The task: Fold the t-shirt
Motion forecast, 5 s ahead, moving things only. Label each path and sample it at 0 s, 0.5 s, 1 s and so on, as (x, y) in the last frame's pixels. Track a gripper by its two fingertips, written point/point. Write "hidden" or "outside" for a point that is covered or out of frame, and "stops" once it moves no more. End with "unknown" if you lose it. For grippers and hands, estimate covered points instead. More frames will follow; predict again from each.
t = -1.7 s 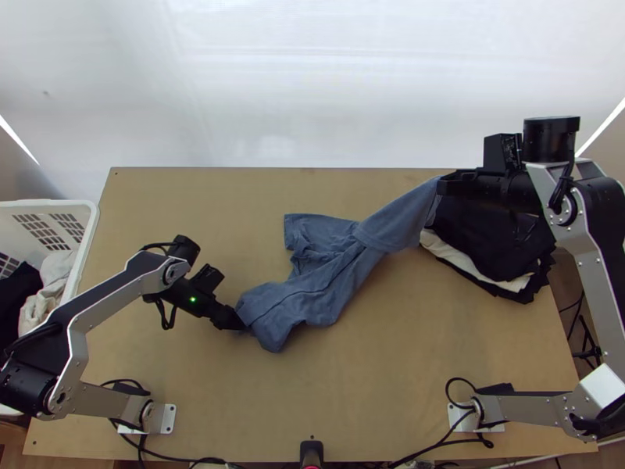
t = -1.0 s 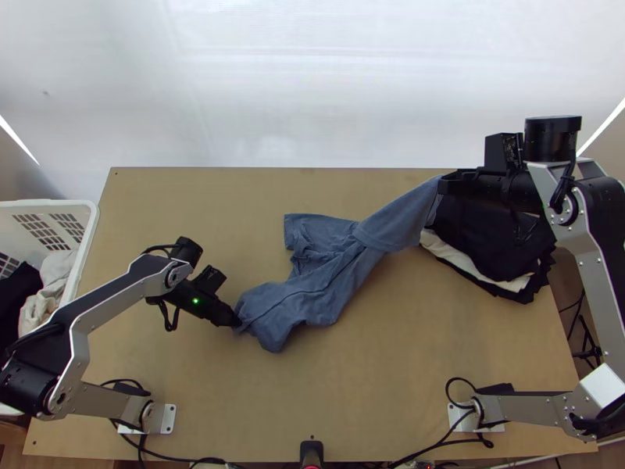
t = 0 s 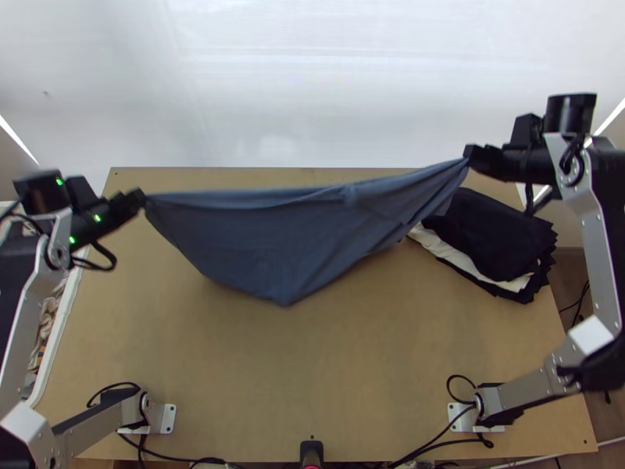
blue t-shirt: (301, 229) (314, 199) (322, 190) (313, 263) (303, 337) (297, 322) (292, 303) (291, 305) (291, 308) (291, 312) (291, 315)
robot's left gripper: (143, 198)/(143, 198) (77, 109)/(77, 109) outside outside (133, 239)/(133, 239) (164, 209)/(164, 209) (177, 194)/(177, 194) (185, 207)/(185, 207) (180, 220)/(180, 220) (169, 229)/(169, 229) (169, 237)/(169, 237)
robot's right gripper: (465, 159)/(465, 159) (487, 105)/(487, 105) outside outside (451, 235)/(451, 235) (411, 213)/(411, 213) (402, 200)/(402, 200) (406, 217)/(406, 217) (419, 230)/(419, 230) (424, 244)/(424, 244) (427, 261)/(427, 261)

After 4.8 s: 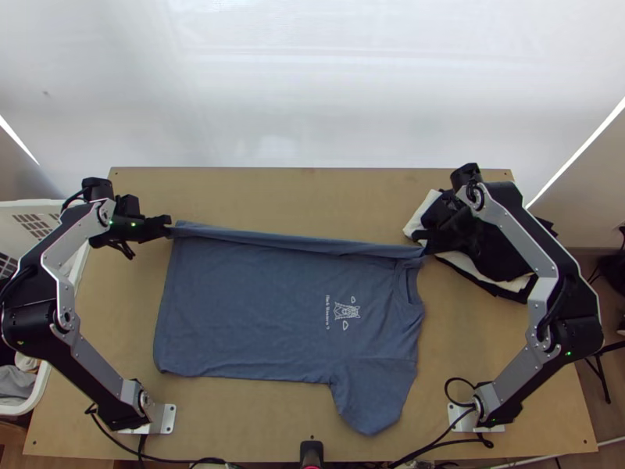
robot's left gripper: (169, 234)/(169, 234) (171, 246)/(171, 246) (175, 262)/(175, 262) (158, 259)/(181, 256) (155, 267)/(181, 271) (172, 279)/(197, 292) (176, 275)/(201, 287) (176, 271)/(202, 282) stops
robot's right gripper: (426, 253)/(426, 253) (425, 271)/(425, 271) (424, 275)/(427, 275) (426, 272)/(444, 270) (422, 300)/(442, 299) (402, 345)/(434, 348) (392, 362)/(421, 366) (397, 370)/(411, 372) (389, 369)/(417, 371) (389, 368)/(418, 370) (402, 365)/(405, 365)

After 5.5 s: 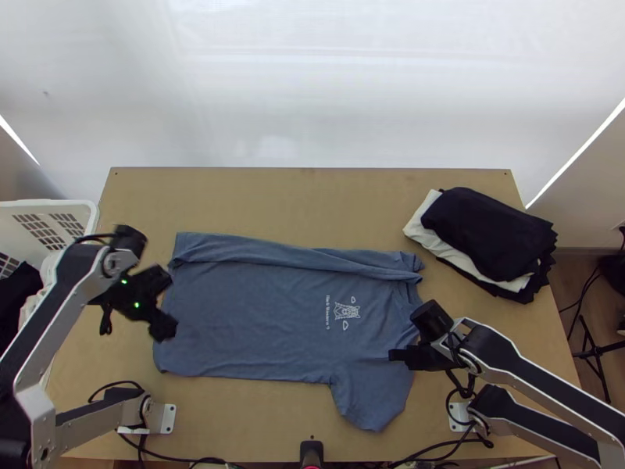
blue t-shirt: (291, 318) (291, 318) (291, 318) (291, 317) (292, 317) (294, 312) (296, 307) (297, 298) (298, 286) (297, 278) (297, 271)
robot's left gripper: (149, 321)/(173, 341) (145, 352)/(163, 377) (156, 352)/(172, 379) (155, 352)/(171, 378) (151, 354)/(163, 376) (164, 359)/(164, 359) (161, 340)/(161, 340) (167, 312)/(167, 312) (169, 282)/(169, 282) (174, 253)/(174, 253) (180, 241)/(180, 241)
robot's right gripper: (405, 362)/(405, 362) (405, 361)/(405, 361) (405, 361)/(405, 361) (405, 360)/(405, 360) (405, 360)/(405, 360) (406, 357)/(406, 357) (413, 342)/(413, 342) (413, 324)/(413, 324) (414, 295)/(414, 295) (409, 264)/(409, 264) (405, 247)/(405, 247)

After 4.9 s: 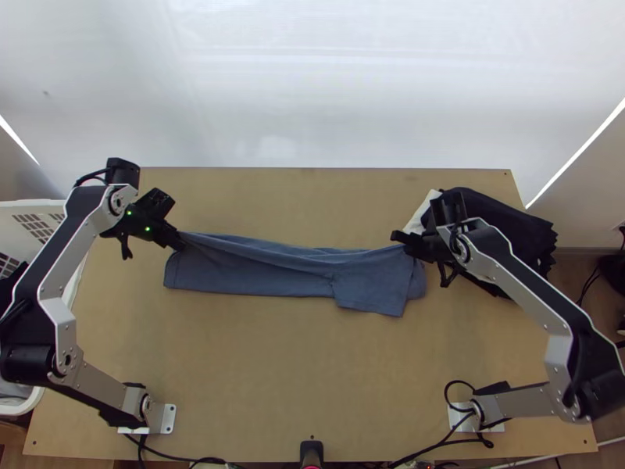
blue t-shirt: (297, 271) (297, 270) (296, 269) (296, 269) (296, 269) (296, 269) (300, 270) (248, 268) (252, 264) (280, 265) (294, 268)
robot's left gripper: (178, 240)/(178, 240) (184, 238)/(192, 242) (170, 233)/(195, 234) (154, 255)/(177, 252) (164, 262)/(183, 259) (173, 261)/(190, 257) (201, 267)/(205, 266) (139, 255)/(140, 255) (175, 230)/(176, 229) (267, 237)/(267, 237) (324, 245)/(340, 249)
robot's right gripper: (405, 249)/(405, 249) (407, 244)/(407, 244) (380, 221)/(410, 230) (330, 216)/(361, 225) (323, 216)/(353, 226) (330, 211)/(360, 223) (337, 205)/(364, 217) (352, 203)/(379, 217) (355, 210)/(382, 223) (359, 203)/(385, 218) (366, 202)/(392, 217)

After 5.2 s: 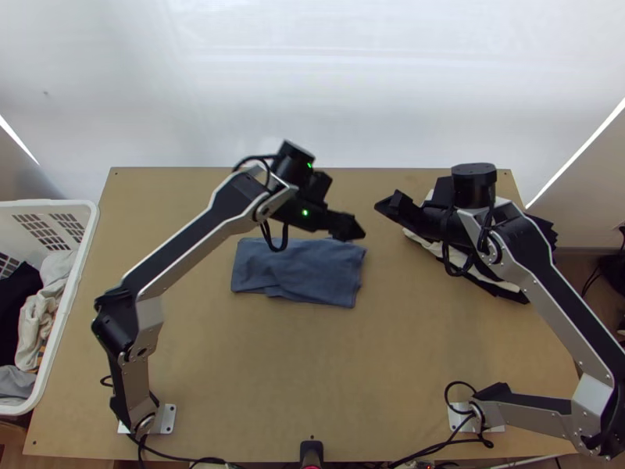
blue t-shirt: (298, 270) (298, 270) (298, 270) (298, 270) (308, 260) (335, 235) (385, 215) (435, 194) (476, 183) (490, 210) (507, 225)
robot's left gripper: (340, 231)/(365, 238) (292, 191)/(318, 193) (261, 186)/(286, 186) (242, 181)/(267, 180) (227, 178)/(252, 175) (215, 176)/(239, 172) (216, 177)/(240, 172) (215, 177)/(239, 172) stops
robot's right gripper: (372, 204)/(397, 220) (359, 240)/(386, 255) (347, 259)/(372, 271) (342, 259)/(366, 270) (315, 254)/(336, 264) (355, 217)/(358, 219) (416, 172)/(417, 176) (469, 144)/(469, 148) (495, 154)/(495, 158) (516, 201)/(517, 204) (551, 215)/(559, 225)

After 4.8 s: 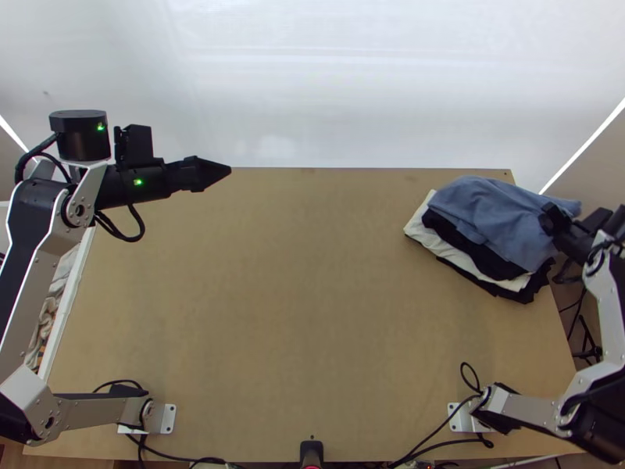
blue t-shirt: (502, 221) (514, 231) (510, 233) (510, 233) (510, 233) (508, 234) stops
robot's left gripper: (209, 175)/(234, 171) (211, 175)/(236, 171) (206, 174)/(231, 168) (197, 166)/(221, 159) (195, 167)/(219, 159) (185, 169)/(209, 161) (176, 181)/(200, 173) (167, 181)/(191, 173) (166, 189)/(190, 180) (150, 195)/(177, 185) (91, 213)/(129, 208)
robot's right gripper: (538, 214)/(540, 217) (555, 215)/(577, 241) (552, 181)/(586, 200) (513, 188)/(545, 205) (508, 198)/(538, 216) (472, 168)/(503, 182) (437, 193)/(466, 204) (481, 167)/(515, 181) (502, 197)/(531, 216) (527, 180)/(557, 201) (586, 154)/outside

